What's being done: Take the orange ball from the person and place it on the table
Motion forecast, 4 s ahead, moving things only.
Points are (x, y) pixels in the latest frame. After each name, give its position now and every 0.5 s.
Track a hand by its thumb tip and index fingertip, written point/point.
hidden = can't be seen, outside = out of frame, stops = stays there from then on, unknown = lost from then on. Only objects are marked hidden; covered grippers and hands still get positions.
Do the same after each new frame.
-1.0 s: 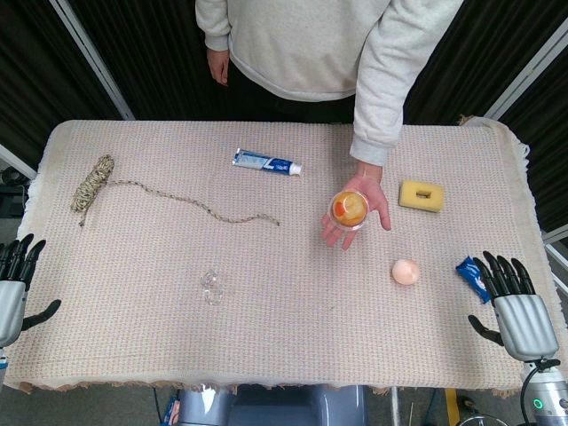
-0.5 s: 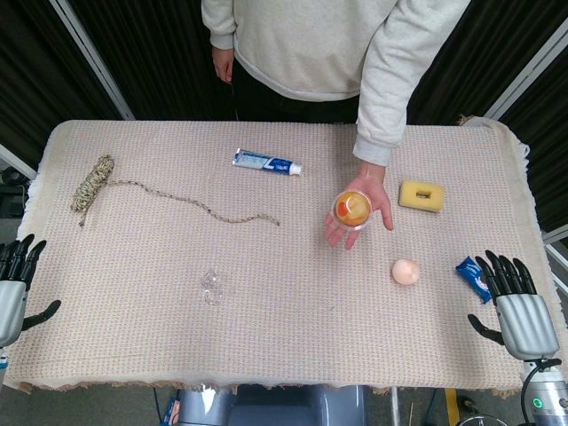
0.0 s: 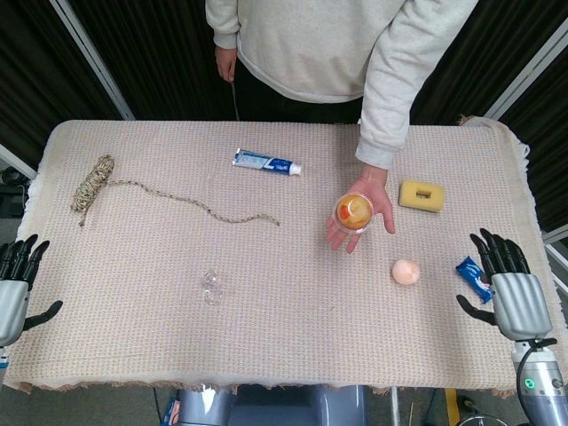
orange fruit jelly cup: (354, 213) (353, 214) (353, 214) (350, 214) (361, 222) (397, 253) (420, 289) (400, 295) (384, 292)
pale pink ball: (406, 272) (406, 272) (406, 272) (406, 272) (406, 272) (406, 272) (406, 271) (402, 253) (397, 225)
right robot hand: (458, 296)/(471, 235) (396, 253)/(397, 193) (339, 241)/(335, 192) (334, 227)/(333, 201) (346, 231)/(346, 207) (384, 260)/(385, 236) (407, 295)/(411, 274) (399, 307)/(400, 279) (399, 310)/(398, 271)
human hand on the right: (391, 233)/(349, 252) (390, 234)/(348, 253) (389, 235)/(346, 254) (385, 237)/(342, 256) (384, 238)/(343, 257) (383, 234)/(341, 252) (382, 230)/(339, 246) (387, 230)/(343, 246) (390, 231)/(346, 248)

